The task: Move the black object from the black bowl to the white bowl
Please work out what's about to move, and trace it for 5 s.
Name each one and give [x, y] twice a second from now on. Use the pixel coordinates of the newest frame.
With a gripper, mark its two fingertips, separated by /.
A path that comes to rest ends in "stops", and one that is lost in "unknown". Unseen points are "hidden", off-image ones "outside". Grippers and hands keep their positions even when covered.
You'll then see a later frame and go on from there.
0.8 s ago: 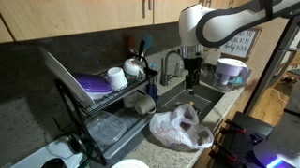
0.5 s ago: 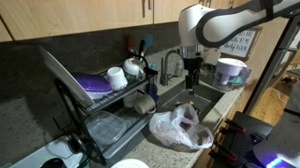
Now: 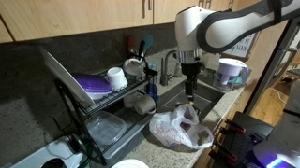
gripper: [194, 89]/[191, 100] [190, 103]/[194, 117] [187, 117]/[198, 133] [183, 125]/[198, 142] [183, 125]/[198, 143] [185, 143]/[202, 165] [175, 166]/outside outside outside outside outside

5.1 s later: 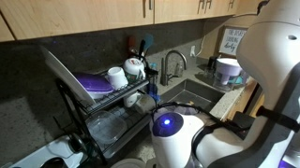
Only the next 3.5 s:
gripper: outside outside outside outside outside outside [150, 165]/outside [170, 160]/outside

